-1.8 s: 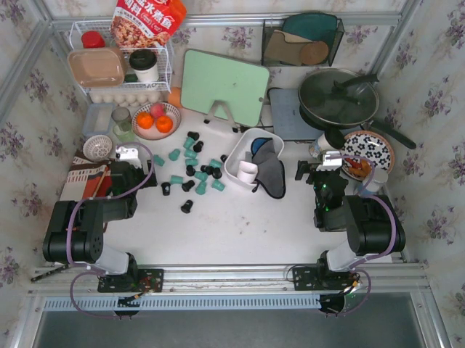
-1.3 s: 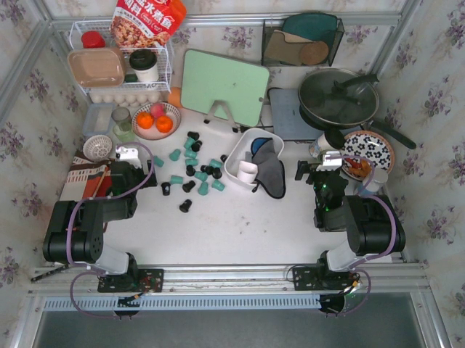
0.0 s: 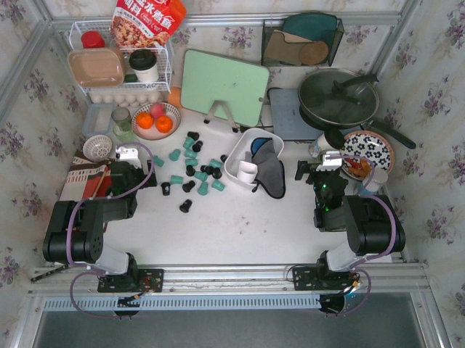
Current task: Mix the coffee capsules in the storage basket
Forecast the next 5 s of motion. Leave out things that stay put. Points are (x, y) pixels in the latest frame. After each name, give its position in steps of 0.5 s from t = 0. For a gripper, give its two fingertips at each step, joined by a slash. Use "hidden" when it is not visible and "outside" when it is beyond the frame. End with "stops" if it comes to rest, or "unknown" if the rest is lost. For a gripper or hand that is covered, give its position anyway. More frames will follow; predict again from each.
gray and blue oven mitt: (268, 167) (268, 167) (268, 167) (268, 167) (268, 167) (268, 167) (268, 167) (269, 166) (278, 154) (312, 128) (347, 156)
robot's left gripper: (131, 173)/(154, 172) (131, 173)/(154, 172) (116, 156)/(142, 151) (106, 170)/(130, 155) (130, 176)/(154, 168) (137, 179)/(159, 173) (133, 180)/(156, 174) stops
robot's right gripper: (299, 161)/(323, 160) (300, 159)/(324, 159) (315, 143)/(340, 150) (312, 142)/(336, 149) (297, 157)/(315, 161) (273, 169)/(289, 169) (271, 171)/(282, 170) (276, 168)/(276, 168) (280, 130)/(280, 130) (319, 91)/(319, 91) (373, 133)/(373, 133)

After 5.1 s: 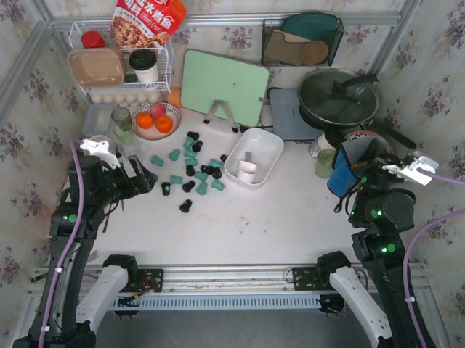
gray and blue oven mitt: (354, 164) (347, 178) (341, 196) (343, 202) (343, 206) stops
white scoop with gray handle: (247, 169) (247, 169) (247, 169) (247, 169) (247, 169) (247, 169) hidden hidden hidden (302, 143) hidden
robot's right gripper: (376, 139)/(376, 139) (370, 161)/(370, 161) (358, 183)/(358, 183) (359, 186)/(366, 195) (354, 159)/(370, 173) (274, 153)/(293, 151) (230, 173)/(244, 163) (233, 175)/(239, 170) (239, 171)/(239, 171) (279, 160)/(279, 160) (321, 199)/(321, 199)

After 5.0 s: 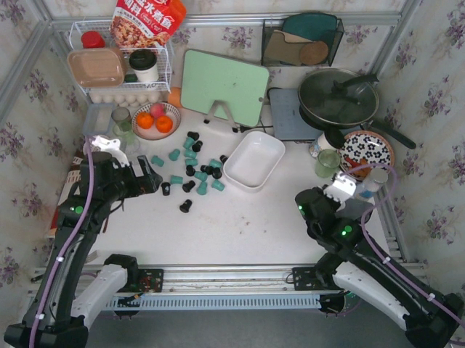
robot's left gripper: (136, 181)/(161, 178) (158, 185)/(181, 186) (208, 162)/(223, 167) (230, 155)/(239, 159) (233, 167)/(234, 167) (235, 169)/(235, 169) (241, 169)/(241, 169) (237, 170)/(242, 167) (228, 162)/(245, 155) (201, 165)/(219, 169) (174, 197)/(191, 203)
robot's right gripper: (319, 195)/(319, 195) (315, 209)/(324, 218) (311, 206)/(326, 221) (303, 203)/(319, 216) (300, 197)/(317, 209) (302, 195)/(319, 206) (302, 193)/(320, 204) (300, 192)/(320, 204) (290, 186)/(315, 195) (276, 168)/(303, 170) (266, 166)/(292, 162)

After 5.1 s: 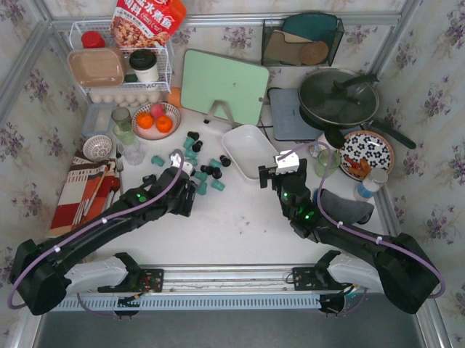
black coffee capsule: hidden hidden (185, 206) (188, 203) (194, 193) (225, 160) (246, 151) (246, 166) stops
robot's left gripper: (174, 200)/(191, 205) (181, 206)/(196, 210) (179, 206)/(192, 209) (183, 208)/(191, 209) (187, 195)/(195, 197) (217, 161)/(225, 164) (240, 151)/(248, 153) (232, 150)/(247, 154) (180, 156)/(199, 156) (132, 188)/(155, 175) (137, 187)/(157, 175)
robot's right gripper: (265, 166)/(291, 161) (261, 171)/(286, 165) (259, 172)/(284, 165) (258, 171)/(283, 165) (262, 169)/(287, 165) (273, 167)/(299, 166) (273, 168)/(299, 167) (272, 169)/(299, 168) (271, 168)/(297, 167) (269, 168)/(295, 167) (266, 168)/(292, 166)

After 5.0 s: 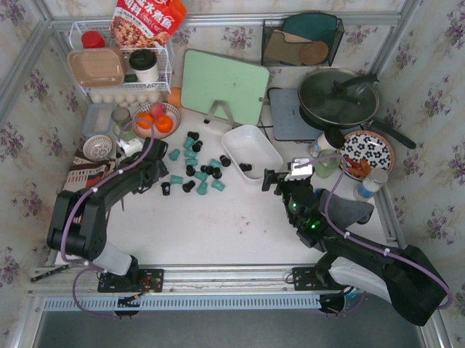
robot's left gripper: (136, 187)/(157, 175) (142, 187)/(160, 175) (145, 184)/(157, 177) (145, 183)/(153, 178) (173, 165)/(182, 164) (231, 146)/(239, 149) (234, 147)/(250, 151) (197, 152)/(217, 156) (152, 190)/(174, 192) (139, 192)/(161, 191) (139, 192)/(161, 191)
robot's right gripper: (266, 168)/(292, 166) (265, 168)/(291, 166) (264, 168)/(290, 166) (264, 168)/(290, 166) (264, 168)/(290, 166) (266, 167)/(292, 165) (266, 167)/(292, 165) (262, 168)/(288, 166) (244, 174)/(264, 165) (218, 178)/(230, 168) (215, 187)/(222, 180)

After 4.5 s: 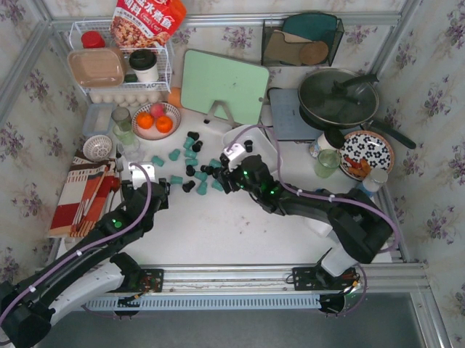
black coffee capsule: (166, 189) (166, 189) (166, 189) (166, 189) (166, 189) (166, 189) hidden hidden hidden (177, 171) (214, 153)
robot's left gripper: (139, 192)/(161, 191) (139, 192)/(161, 191) (139, 192)/(161, 191) (139, 192)/(161, 191) (139, 193)/(161, 191) (140, 194)/(162, 193) (150, 197)/(169, 196) (157, 193)/(170, 191) (165, 190)/(171, 189) (168, 179)/(173, 178) (205, 158)/(210, 159)
robot's right gripper: (218, 178)/(229, 169) (215, 187)/(222, 180) (217, 186)/(222, 182) (231, 167)/(237, 163) (251, 161)/(262, 158) (250, 163)/(267, 158) (257, 170)/(275, 166) (256, 170)/(273, 165) (254, 170)/(271, 165) (254, 170)/(271, 165) (258, 169)/(275, 165)

